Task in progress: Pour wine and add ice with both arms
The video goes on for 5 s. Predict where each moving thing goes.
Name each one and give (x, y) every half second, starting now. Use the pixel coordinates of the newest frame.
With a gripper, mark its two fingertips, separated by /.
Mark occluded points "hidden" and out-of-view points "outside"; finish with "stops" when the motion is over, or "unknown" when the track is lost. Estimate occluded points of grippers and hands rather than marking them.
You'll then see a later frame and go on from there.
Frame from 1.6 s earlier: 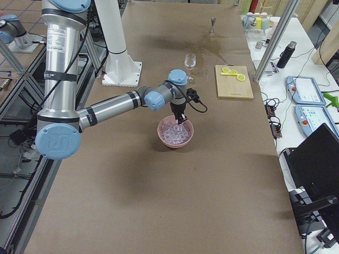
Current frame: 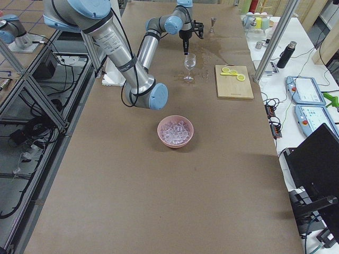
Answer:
clear ice cube: (186, 55) (188, 55) (189, 54) (191, 54) (191, 54) (191, 57) (190, 61) stops
robot's right gripper: (186, 53)/(186, 56) (191, 51)/(191, 54) (191, 51)/(191, 54) (191, 51)/(191, 54) (192, 51)/(191, 55) (192, 48)/(191, 56) (193, 52)/(192, 62) (199, 77)/(201, 88) (201, 121)/(208, 135) (197, 155)/(206, 173) (195, 162)/(202, 181)

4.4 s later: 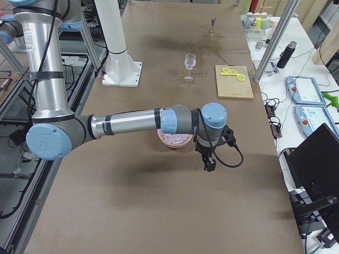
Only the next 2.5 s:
robot's right gripper: (198, 152)/(206, 169) (195, 162)/(202, 180) (193, 163)/(200, 182) (190, 165)/(197, 184) stops

